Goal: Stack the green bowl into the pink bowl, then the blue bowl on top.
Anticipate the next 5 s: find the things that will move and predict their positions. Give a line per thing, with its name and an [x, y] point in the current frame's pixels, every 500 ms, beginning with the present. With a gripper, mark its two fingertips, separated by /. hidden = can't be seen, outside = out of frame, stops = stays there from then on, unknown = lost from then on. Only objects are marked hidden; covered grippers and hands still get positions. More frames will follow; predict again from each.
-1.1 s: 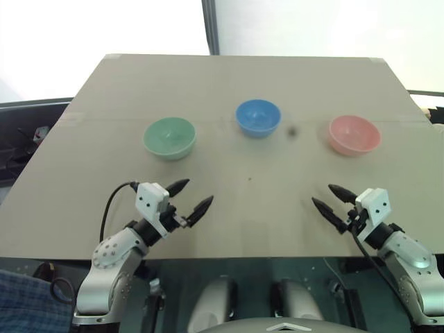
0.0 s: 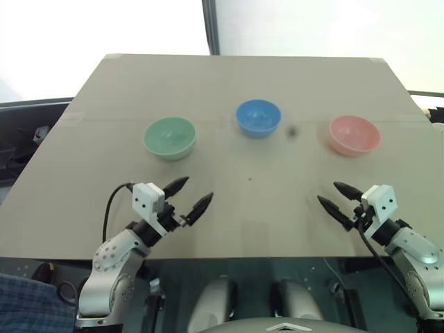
pink bowl: [354, 135] [354, 135] [355, 135] [357, 135] [324, 139] [258, 176] stops
left gripper: [189, 177]/[213, 192] [203, 164]/[224, 184] [212, 156]/[233, 178] [216, 156]/[237, 178] [214, 160]/[235, 181] [210, 160]/[232, 183] [208, 159]/[230, 181] [176, 138]/[201, 160] [153, 121]/[179, 143] [168, 134]/[188, 157] [171, 141]/[185, 154]
right gripper: [334, 182]/[317, 196] [340, 153]/[323, 166] [345, 135]/[329, 148] [345, 143]/[335, 155] [319, 154]/[309, 160] [257, 196]/[255, 205] [271, 172]/[266, 203] [297, 138]/[284, 168] [315, 117]/[299, 142] [318, 116]/[300, 141] [320, 118]/[301, 142]

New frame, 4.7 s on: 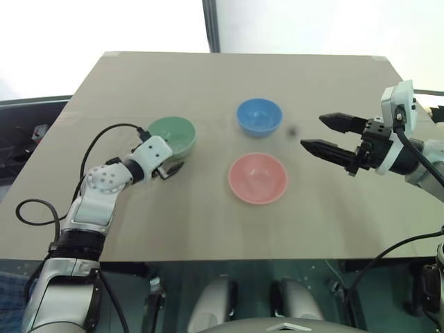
pink bowl: [257, 178] [257, 178] [257, 178] [258, 177] [256, 176] [255, 177] [250, 175] [245, 176] [246, 178] [249, 177] [252, 175]
green bowl: [170, 138] [160, 129] [236, 133] [257, 162] [256, 176] [255, 176] [251, 171] [245, 171] [246, 175] [250, 173] [254, 169]
blue bowl: [258, 118] [258, 118] [258, 118] [258, 118] [254, 118] [253, 117] [252, 117] [253, 103] [248, 116] [245, 158] [254, 171]
left gripper: [167, 140]/[185, 162] [173, 142]/[185, 148] [236, 156]/[242, 165] [258, 165]/[254, 187] [228, 138]/[232, 162] [179, 125]/[195, 143] [153, 133]/[174, 148] [152, 136]/[174, 151] [168, 133]/[187, 149] [185, 131]/[202, 148] [190, 147]/[204, 164]
right gripper: [319, 117]/[300, 142] [321, 119]/[302, 143] [319, 118]/[300, 142] [320, 119]/[300, 144] [312, 122]/[292, 147] [274, 127]/[261, 146] [250, 131]/[244, 142] [251, 120]/[247, 128] [252, 137]/[248, 145] [254, 167]/[255, 183] [289, 158]/[290, 181]

